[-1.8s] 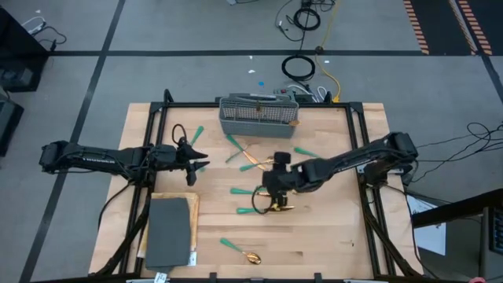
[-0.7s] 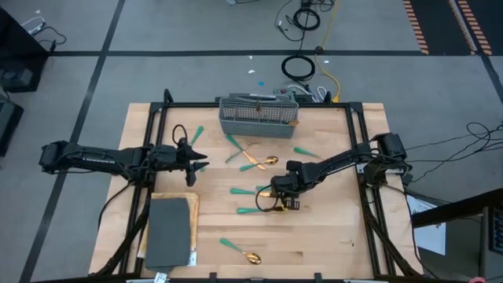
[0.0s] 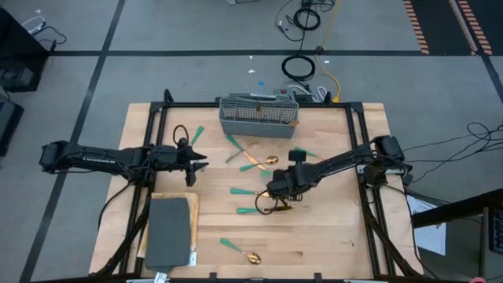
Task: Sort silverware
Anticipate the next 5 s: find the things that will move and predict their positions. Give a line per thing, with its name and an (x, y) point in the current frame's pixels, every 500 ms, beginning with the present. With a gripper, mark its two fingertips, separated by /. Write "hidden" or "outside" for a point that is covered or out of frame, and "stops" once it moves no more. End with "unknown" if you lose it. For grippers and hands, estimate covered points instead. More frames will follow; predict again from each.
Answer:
gold spoon with green handle: (288, 176) (292, 117) (298, 101) (300, 97) (301, 105) (300, 108) (298, 109) (297, 111) stops
robot's right gripper: (293, 169)/(293, 169) (299, 115)/(299, 115) (308, 91)/(308, 91) (307, 92)/(307, 92) (311, 102)/(311, 102) (307, 107)/(307, 107) (308, 109)/(304, 105) (306, 99)/(301, 93) (265, 131)/(268, 122) (267, 187)/(266, 178) (257, 198)/(255, 190)

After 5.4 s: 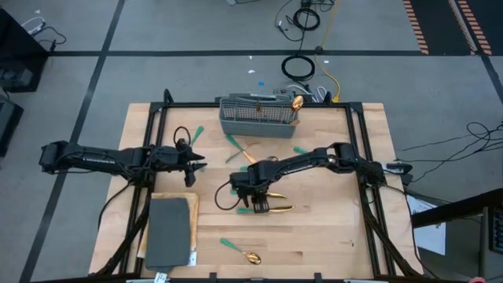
gold knife with green handle: (259, 193) (259, 193) (261, 185) (262, 152) (264, 119) (265, 112) (267, 104) (267, 101) (263, 102) (262, 107) (263, 111)
robot's right gripper: (257, 197)/(256, 190) (260, 191)/(260, 191) (261, 185)/(261, 185) (263, 155)/(263, 155) (265, 109)/(265, 109) (263, 90)/(263, 90) (267, 100)/(267, 100) (265, 103)/(265, 103) (265, 107)/(261, 105) (263, 105)/(258, 102) (259, 105)/(256, 100)

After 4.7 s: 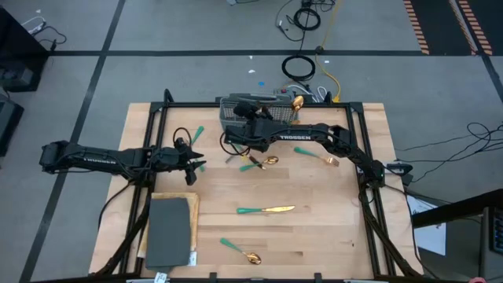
gold knife with green handle: (266, 210) (266, 210) (266, 210) (266, 210) (266, 209) (266, 208) (266, 207) (267, 207) hidden (266, 148) (266, 129)
robot's right gripper: (264, 104)/(259, 100) (248, 136)/(246, 130) (242, 154)/(239, 148) (254, 177)/(252, 171) (260, 216)/(257, 209) (261, 211)/(259, 204) (262, 207)/(262, 207) (257, 204)/(257, 204) (260, 182)/(260, 182) (259, 143)/(259, 143) (266, 103)/(266, 103)

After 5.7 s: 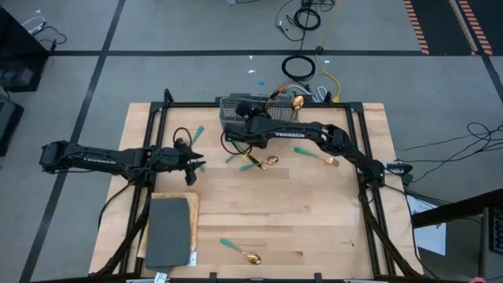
gold knife with green handle: (267, 102) (263, 109) stops
gold fork with green handle: (193, 156) (193, 156) (193, 156) (193, 156) (193, 156) (193, 156) (193, 156) (192, 156) (193, 154) (198, 136) hidden
robot's left gripper: (203, 156)/(206, 162) (197, 147)/(201, 153) (197, 145)/(200, 151) (207, 144)/(209, 150) (198, 152)/(194, 158) (195, 148)/(192, 153) (194, 148)/(190, 153) (191, 153)/(187, 158) (190, 156)/(190, 157) (194, 137)/(194, 137) (216, 98)/(216, 98)
robot's right gripper: (263, 106)/(262, 105) (264, 108)/(258, 103) (263, 106)/(258, 99) (272, 106)/(270, 98) (282, 119)/(282, 109) (281, 133)/(280, 122) (280, 135)/(280, 124) (280, 137)/(280, 126) (279, 142)/(279, 131) (279, 141)/(279, 131) (280, 142)/(285, 131)

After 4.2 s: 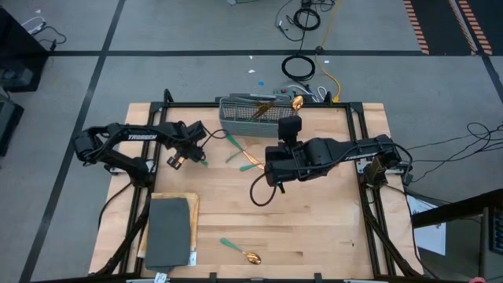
gold fork with green handle: (194, 153) (201, 126) hidden hidden (207, 167) (207, 167) (207, 167) (207, 167) (209, 165) (211, 158) (217, 143)
robot's left gripper: (190, 152)/(190, 152) (200, 120)/(199, 120) (218, 94)/(218, 94) (211, 127)/(211, 127) (206, 150)/(204, 154) (208, 165)/(204, 171) (214, 167)/(210, 173) (212, 168)/(208, 174) (211, 172)/(211, 172) (218, 165)/(218, 165) (235, 151)/(235, 151)
robot's right gripper: (279, 140)/(279, 130) (279, 141)/(281, 130) (281, 149)/(286, 138) (283, 169)/(286, 157) (292, 180)/(294, 169) (296, 183)/(298, 173) (296, 183)/(299, 173) (296, 184)/(299, 174) (296, 186)/(299, 176) (297, 190)/(301, 180) (297, 198)/(303, 188)

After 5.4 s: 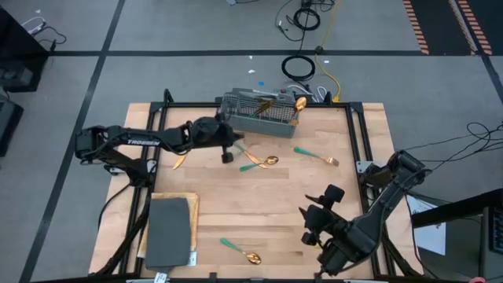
gold fork with green handle: (225, 133) (235, 125) (246, 132) (252, 137) stops
robot's left gripper: (243, 136)/(243, 136) (248, 116)/(248, 116) (247, 109)/(247, 109) (244, 125)/(244, 130) (245, 137)/(245, 143) (248, 142)/(248, 148) (249, 146)/(250, 151) (249, 150)/(249, 150) (267, 115)/(267, 115) (263, 103)/(263, 103) (274, 101)/(274, 101)
robot's right gripper: (300, 206)/(305, 196) (299, 209)/(304, 199) (299, 209)/(304, 199) (300, 212)/(305, 201) (300, 212)/(305, 202) (300, 213)/(305, 203) (300, 214)/(306, 204) (299, 216)/(305, 206) (299, 217)/(305, 206) (301, 223)/(306, 212) (301, 224)/(306, 213)

